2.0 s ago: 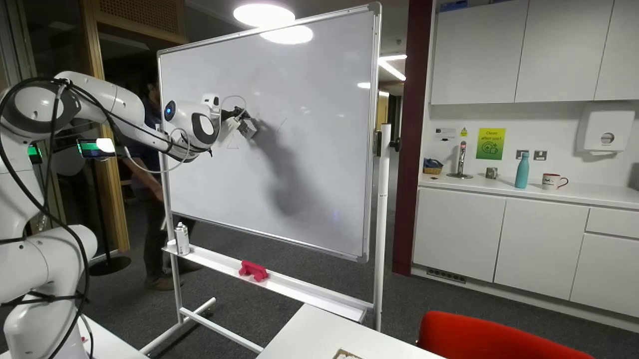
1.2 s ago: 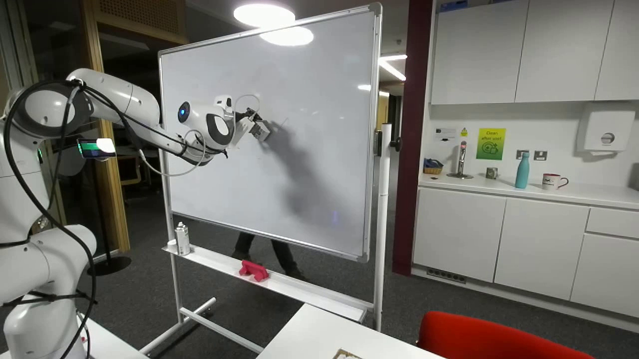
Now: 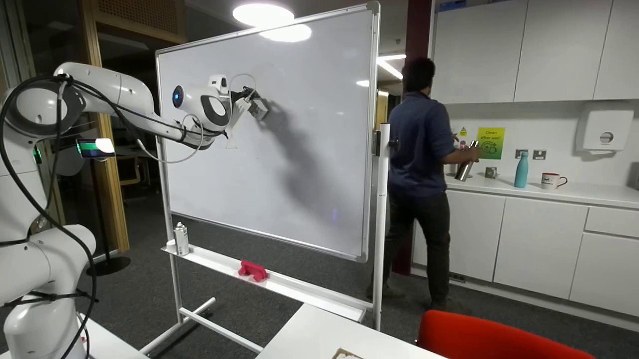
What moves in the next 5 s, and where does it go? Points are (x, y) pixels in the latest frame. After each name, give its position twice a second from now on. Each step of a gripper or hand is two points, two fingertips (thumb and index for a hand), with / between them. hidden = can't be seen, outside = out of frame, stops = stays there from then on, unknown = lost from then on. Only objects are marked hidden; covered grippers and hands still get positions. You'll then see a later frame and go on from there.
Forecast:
grey whiteboard eraser: (258, 108) (254, 115) (253, 128) (269, 124) (287, 119) (302, 111) (286, 119) (284, 123) (283, 127) (282, 134) (287, 136)
steel water bottle: (467, 161) hidden hidden hidden hidden hidden (467, 160) (464, 159) (461, 158) (458, 155) (456, 149)
hand of person in blue on the right: (473, 149)/(479, 153) outside outside outside outside outside outside outside outside outside (455, 134)/(450, 134)
hand of person in blue on the left: outside outside outside outside outside (457, 148)/(451, 149) (458, 146)/(452, 146) (455, 146)/(449, 145) (452, 146)/(446, 145) (446, 143)/(440, 144) (452, 138)/(447, 143)
gripper: (259, 98)/(252, 107) (255, 106)/(249, 116) (253, 121)/(247, 130) (265, 120)/(257, 127) (291, 116)/(282, 121) (309, 109)/(299, 112) (289, 116)/(278, 120) (286, 118)/(276, 121) (286, 123)/(276, 127) (285, 131)/(275, 135) (290, 132)/(280, 136)

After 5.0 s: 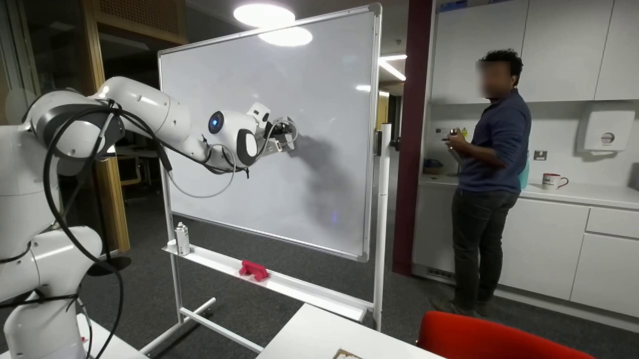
grey whiteboard eraser: (287, 136) (289, 139) (289, 139) (282, 142) (276, 146) (276, 146) (276, 146) (281, 145) (289, 144) (298, 144) (292, 142)
steel water bottle: (456, 149) (453, 148) (454, 146) hidden hidden hidden (402, 170) (405, 169) (418, 166) (443, 162) (451, 165)
hand of person in blue on the right: (455, 134)/(450, 134) (454, 133)/(449, 133) (452, 133)/(447, 133) outside outside outside outside outside outside (455, 148)/(461, 152) (458, 153)/(464, 158)
hand of person in blue on the left: (452, 138)/(447, 143) (450, 137)/(445, 142) (447, 136)/(442, 141) outside outside outside (407, 156)/(412, 160) (410, 155)/(415, 159) (427, 145)/(432, 149) (460, 122)/(467, 128) (469, 118)/(479, 125)
gripper: (290, 132)/(280, 136) (294, 135)/(283, 138) (293, 135)/(282, 138) (281, 139)/(271, 145) (280, 140)/(270, 146) (280, 140)/(269, 146) (280, 140)/(269, 146) (281, 140)/(271, 145) (301, 140)/(290, 145) (306, 140)/(295, 144) (301, 139)/(290, 144)

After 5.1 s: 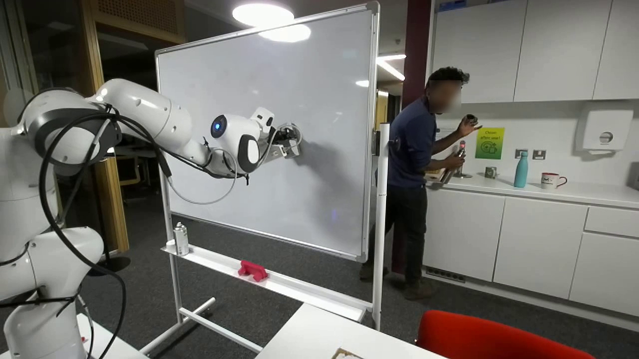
grey whiteboard eraser: (290, 142) (286, 142) (281, 144) (264, 151) (253, 155) (249, 157) (239, 153) (232, 148) (230, 145) (227, 147) (224, 150)
steel water bottle: (451, 167) (457, 167) (462, 166) (464, 166) (466, 165) (467, 165) (471, 162) (472, 161) (470, 162) stops
hand of person in blue on the right: (458, 155)/(464, 160) outside outside outside outside (471, 149)/(476, 152) (475, 147)/(481, 149) (477, 146)/(482, 148) (475, 147)/(481, 150) outside outside
hand of person in blue on the left: (470, 119)/(481, 126) outside outside outside outside (472, 137)/(477, 136) (472, 137)/(477, 136) (472, 138)/(478, 136) (472, 140)/(478, 138) outside outside
gripper: (295, 138)/(284, 142) (289, 138)/(279, 143) (286, 139)/(276, 144) (267, 143)/(258, 150) (250, 150)/(242, 158) (250, 150)/(242, 158) (242, 147)/(233, 154) (230, 136)/(222, 144) (230, 137)/(222, 144) (216, 149)/(207, 156) (206, 161)/(198, 169)

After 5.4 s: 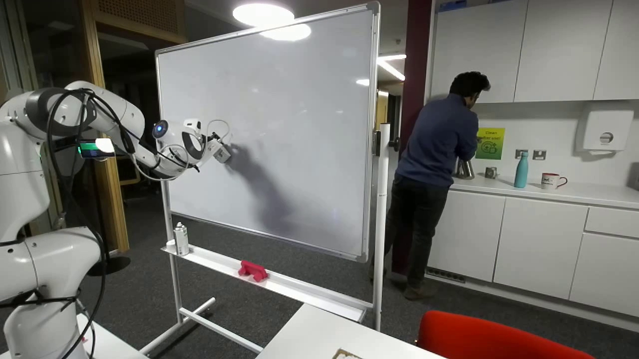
grey whiteboard eraser: (222, 153) (232, 140) (233, 133) (230, 138) (222, 156) (221, 157) (223, 139) (214, 145) (203, 157) (217, 145) (225, 141)
gripper: (222, 144)/(214, 152) (233, 132)/(225, 139) (234, 123)/(226, 130) (231, 126)/(223, 134) (221, 149)/(213, 157) (220, 152)/(213, 161) (224, 130)/(216, 138) (214, 130)/(207, 138) (200, 152)/(193, 161) (217, 137)/(209, 144) (232, 127)/(222, 132)

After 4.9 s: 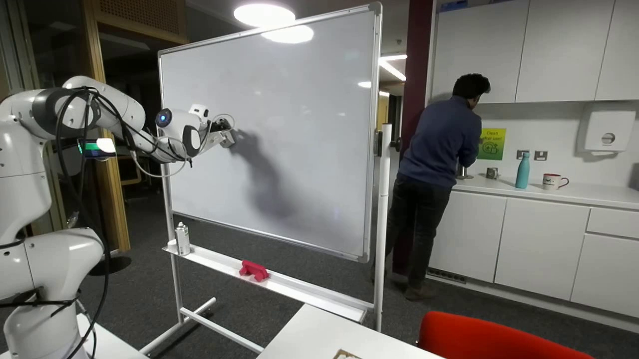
grey whiteboard eraser: (227, 137) (221, 152) (215, 167) (210, 179) (205, 188) (202, 190) (200, 182) (190, 178) (169, 184) (153, 201) (152, 207)
white paper cup: hidden hidden hidden hidden hidden hidden (499, 227) (560, 238) (629, 253) hidden hidden
hand of person in black on the right: outside outside outside outside outside outside (497, 223)/(512, 229) (561, 233)/(577, 239) (627, 249)/(638, 256) outside outside
hand of person in black on the left: outside outside outside outside outside outside outside outside outside (562, 250)/(554, 254) (611, 266)/(604, 272)
gripper: (229, 129)/(220, 135) (230, 127)/(221, 132) (219, 154)/(210, 161) (210, 179)/(200, 186) (208, 181)/(198, 188) (206, 193)/(196, 198) (205, 183)/(195, 188) (200, 169)/(189, 173) (175, 176)/(164, 181) (158, 196)/(146, 201) (161, 200)/(149, 204)

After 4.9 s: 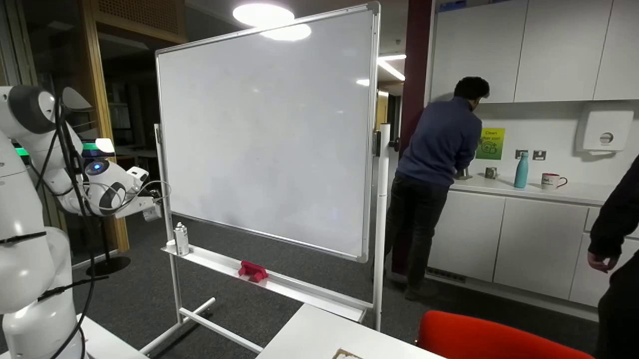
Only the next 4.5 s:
grey whiteboard eraser: (151, 209) (155, 201) (162, 197) (171, 191) (168, 190) (169, 190) (184, 201) (203, 220) (218, 227) (221, 228)
gripper: (160, 202)/(147, 207) (162, 194)/(150, 199) (170, 195)/(159, 197) (180, 191)/(170, 190) (177, 189)/(167, 187) (176, 189)/(167, 186) (189, 200)/(180, 196) (209, 225)/(204, 220) (224, 232)/(222, 223) (225, 233)/(223, 223)

